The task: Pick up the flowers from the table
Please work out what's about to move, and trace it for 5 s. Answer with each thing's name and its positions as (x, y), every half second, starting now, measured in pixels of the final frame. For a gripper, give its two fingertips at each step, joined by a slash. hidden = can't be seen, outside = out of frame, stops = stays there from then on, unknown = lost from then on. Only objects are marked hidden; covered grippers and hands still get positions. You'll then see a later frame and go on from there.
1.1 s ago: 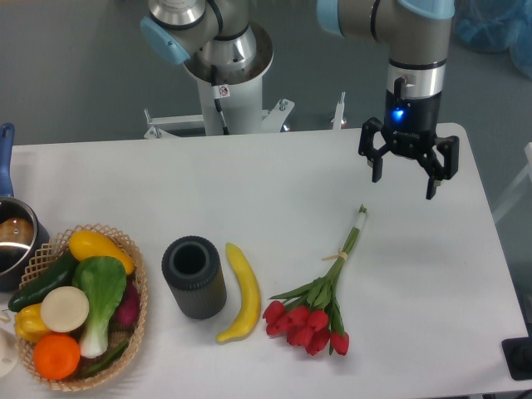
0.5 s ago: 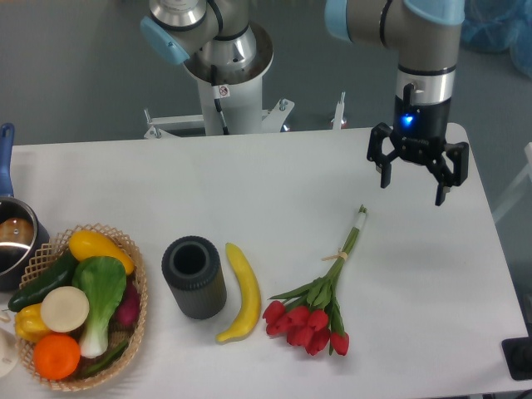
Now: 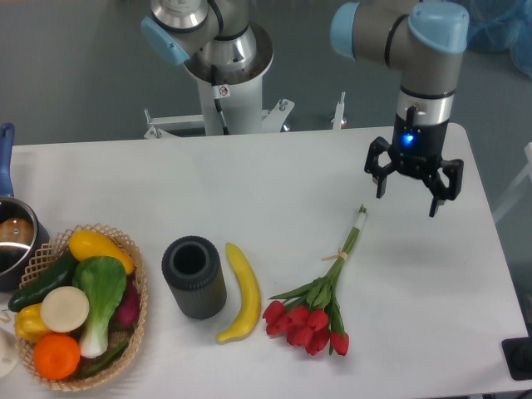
bouquet of red tulips: (318, 299) (318, 299) (318, 299) (318, 299) (318, 299) (318, 299) (318, 299) (319, 300) (322, 301) (325, 302) (330, 304)
gripper: (430, 214)/(382, 197) (410, 233)/(365, 215) (376, 264)/(336, 242) (362, 274)/(325, 250) (357, 288)/(320, 264) (349, 287)/(320, 268) (345, 286)/(323, 271) (341, 284)/(325, 273) (341, 282)/(329, 274) (351, 286)/(339, 279) (352, 286)/(341, 279)

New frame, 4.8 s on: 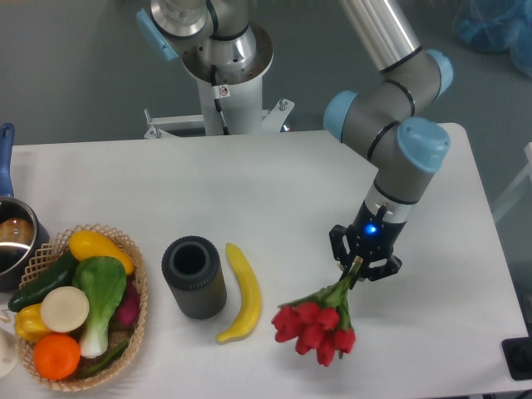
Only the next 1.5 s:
bouquet of red tulips: (328, 304) (334, 304) (353, 295) (361, 291)
gripper: (355, 286)/(343, 279) (356, 283)/(344, 276) (374, 273)/(361, 266) (382, 271)/(369, 265)

